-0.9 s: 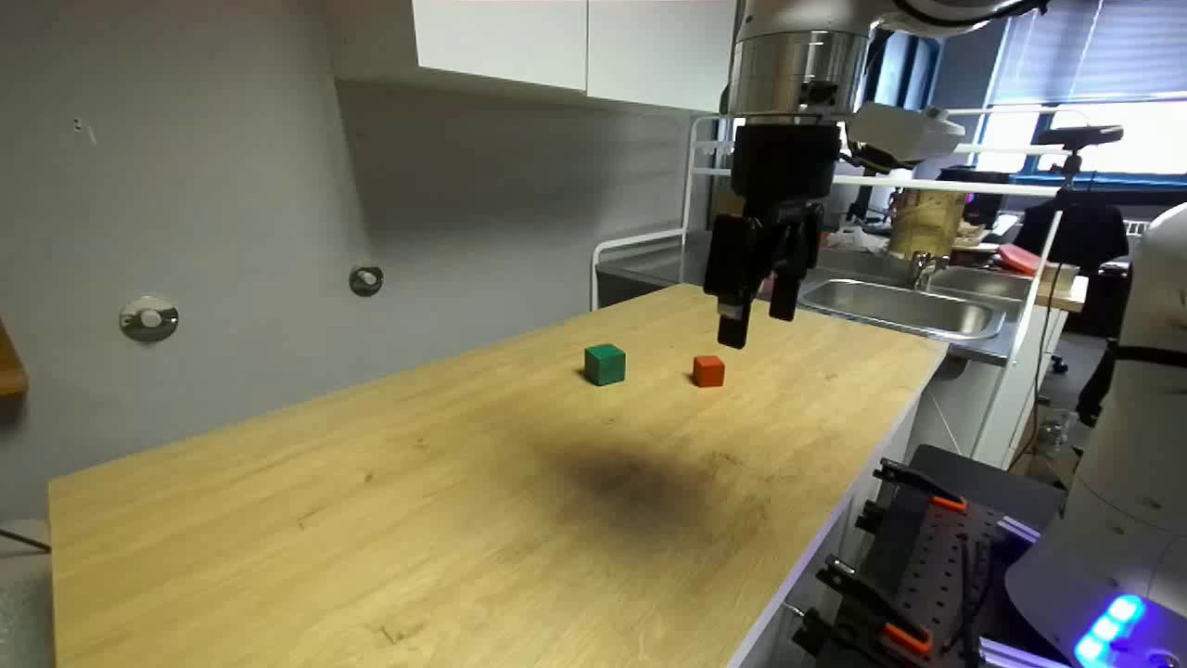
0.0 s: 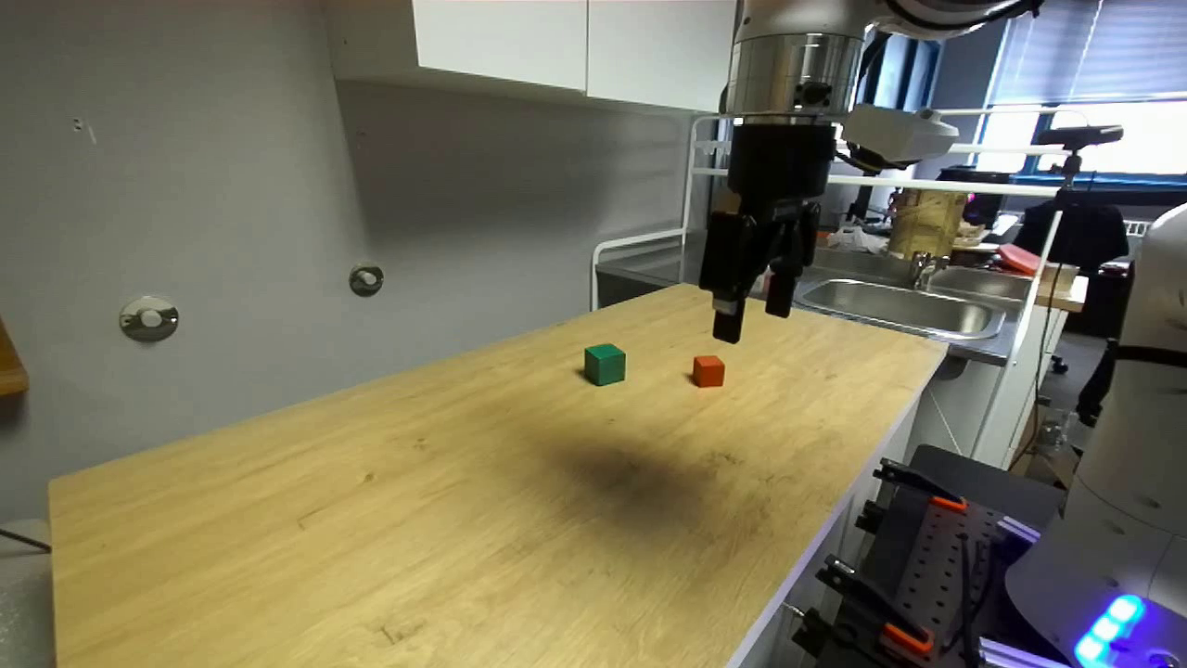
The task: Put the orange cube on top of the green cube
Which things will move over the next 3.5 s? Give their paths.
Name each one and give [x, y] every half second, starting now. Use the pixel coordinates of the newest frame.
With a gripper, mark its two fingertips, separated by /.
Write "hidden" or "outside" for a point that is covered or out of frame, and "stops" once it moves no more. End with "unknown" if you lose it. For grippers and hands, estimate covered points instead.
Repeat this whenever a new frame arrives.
orange cube: [709, 371] [709, 371] [709, 371] [709, 371] [709, 371] [702, 366] [664, 344] [627, 338]
gripper: [773, 309]/[727, 331] [743, 283]/[691, 286] [740, 289]/[689, 283] [736, 335]/[685, 330] [737, 373]/[692, 372] [715, 373]/[691, 372] [675, 351]/[653, 350] [636, 346]/[614, 345]

